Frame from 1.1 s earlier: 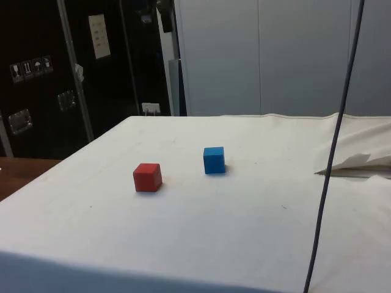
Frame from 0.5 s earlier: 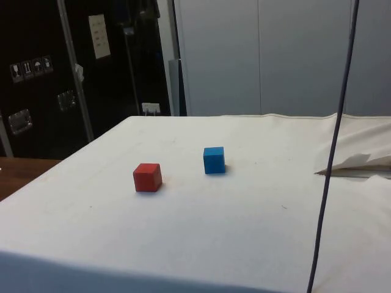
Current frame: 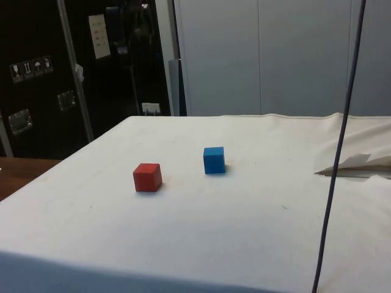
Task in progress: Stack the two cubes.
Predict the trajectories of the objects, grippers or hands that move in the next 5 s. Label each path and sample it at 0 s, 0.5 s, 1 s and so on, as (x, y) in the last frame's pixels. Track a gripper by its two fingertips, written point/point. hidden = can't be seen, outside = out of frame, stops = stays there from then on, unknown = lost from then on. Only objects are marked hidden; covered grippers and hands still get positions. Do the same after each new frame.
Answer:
red cube: (147, 178) (147, 178) (147, 178) (147, 178) (147, 178) (147, 178) (147, 178) (149, 176) (149, 168) (148, 153) (156, 140)
robot gripper: (125, 66)/(145, 58) (123, 93)/(142, 82) (125, 120)/(141, 107) (131, 141)/(146, 126) (137, 159)/(151, 142) (141, 175)/(155, 156) (143, 183)/(157, 164) (146, 185)/(156, 170) (146, 177)/(154, 165) (145, 163)/(153, 152) (153, 150)/(161, 138)

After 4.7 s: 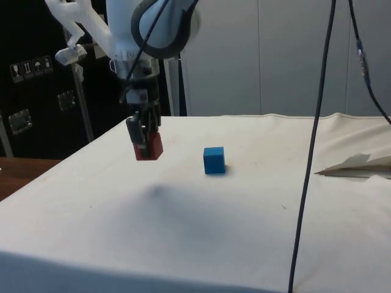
red cube: (148, 146) (162, 136) (177, 126) (190, 120) (199, 123) (206, 127) (209, 132) (211, 137) (212, 139) stops
robot gripper: (145, 156)/(153, 145) (159, 146)/(166, 134) (174, 136)/(181, 124) (189, 130)/(194, 119) (198, 133)/(202, 122) (205, 136)/(209, 125) (207, 142)/(211, 131) (210, 147)/(213, 136) (211, 149)/(214, 137) stops

